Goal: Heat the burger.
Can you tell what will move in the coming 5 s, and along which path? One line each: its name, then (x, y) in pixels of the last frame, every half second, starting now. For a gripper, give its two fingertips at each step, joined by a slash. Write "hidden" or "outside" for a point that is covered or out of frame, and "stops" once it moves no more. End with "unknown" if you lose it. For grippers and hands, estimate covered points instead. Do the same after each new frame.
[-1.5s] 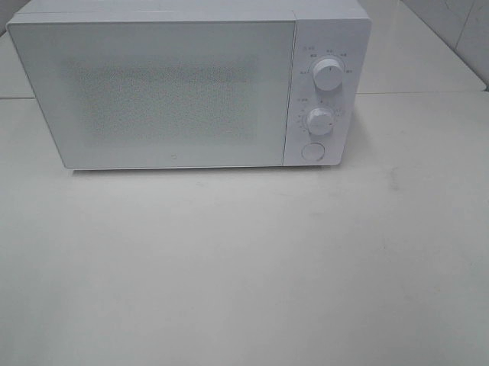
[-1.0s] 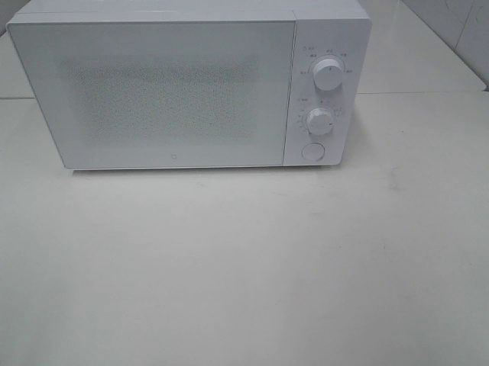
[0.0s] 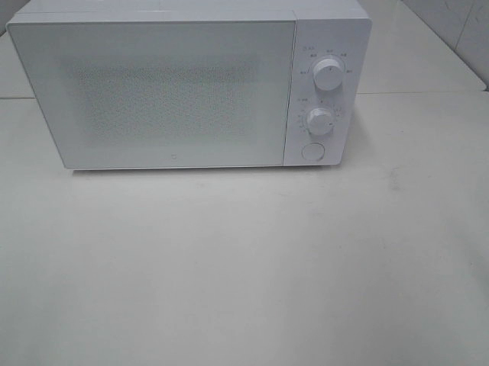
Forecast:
black robot gripper: outside outside (448, 102)/(454, 99) (405, 118)/(411, 115) (355, 145)/(361, 142) (331, 165)/(337, 162) (334, 157)/(340, 157) (352, 154)/(355, 159) (360, 160)/(361, 167) (344, 159)/(344, 165) (327, 158)/(328, 164)

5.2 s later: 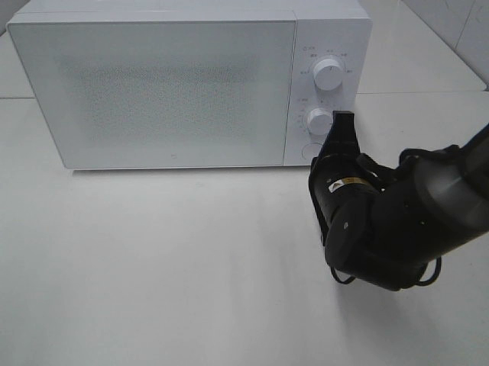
white microwave door: (162, 95) (162, 95) (162, 95) (162, 95) (162, 95) (162, 95) (150, 120) (120, 150) (111, 156) (109, 157) (107, 158)
black robot gripper: (321, 158)/(321, 164) (317, 155)/(317, 161) (312, 152)/(312, 157) (314, 149)/(314, 154) (312, 150)/(312, 155) (312, 150)/(312, 155) (311, 148)/(311, 154) (312, 148)/(312, 153) (313, 156)/(314, 161) (314, 165)/(317, 171) (316, 175)/(320, 180)

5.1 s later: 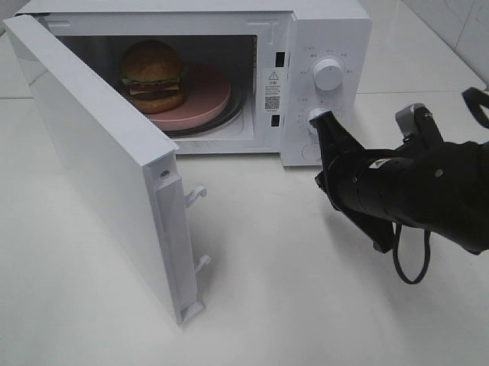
black robot gripper: (316, 177)/(320, 182) (316, 225)/(321, 223) (327, 253)/(333, 250) (336, 257)/(341, 263) (336, 229)/(341, 245) (319, 181)/(326, 205) (293, 163)/(300, 191) (270, 149)/(276, 177) (237, 133)/(242, 161) (220, 128)/(224, 156) (204, 123)/(207, 150)

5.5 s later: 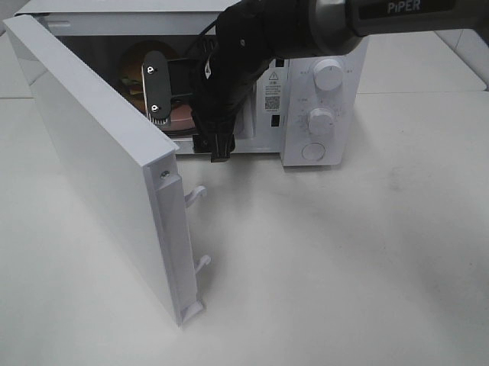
pink plate: (176, 96) (176, 96) (176, 96) (175, 96) (178, 96) (182, 96) (184, 100) (185, 105) (191, 108) (211, 120) (232, 133)
burger: (152, 77) (152, 77) (152, 77) (151, 76) (155, 77) (157, 78) (157, 83) (156, 88) (160, 86) (181, 99) (201, 111)
black robot gripper: (192, 116)/(194, 143) (184, 113)/(186, 140) (183, 113)/(185, 138) (177, 116)/(179, 136) (176, 120)/(177, 132) (177, 122)/(178, 130) (180, 127)/(180, 134) (191, 131)/(193, 139) (207, 134)/(209, 143) (232, 150)/(235, 159) (256, 166)/(260, 176)

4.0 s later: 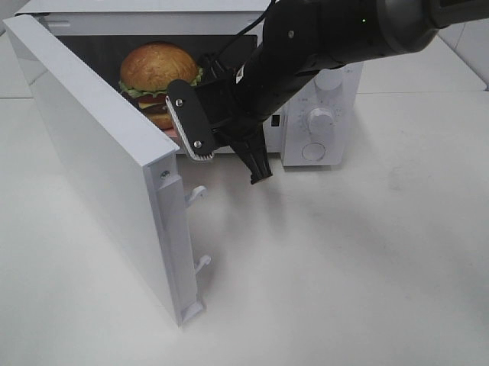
pink plate: (191, 108) (211, 120) (232, 133) (255, 147) (289, 167) (331, 185) (401, 181) (471, 165) (487, 168) (487, 177) hidden
burger: (160, 86) (181, 99) (201, 111) (224, 124) (259, 141) (299, 153) (369, 143) (439, 124) (487, 127) hidden hidden
black robot gripper: (207, 134)/(209, 143) (232, 150)/(235, 159) (256, 166)/(260, 176) (283, 185)/(288, 197) (321, 219)/(328, 234) (365, 245)/(374, 263) (431, 246)/(439, 265) outside outside outside outside

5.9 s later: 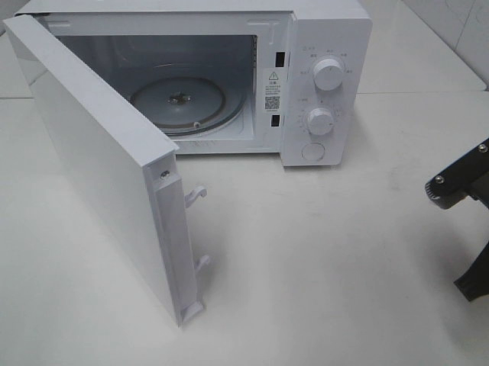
pink plate: hidden hidden hidden (487, 261) (487, 269) stops
black robot gripper: (487, 255)/(487, 272) (487, 267)/(487, 283) (487, 276)/(485, 291) (481, 279)/(475, 294) (479, 288)/(471, 302) (482, 286)/(457, 309) (481, 282)/(450, 305) (473, 272)/(438, 291) outside outside outside

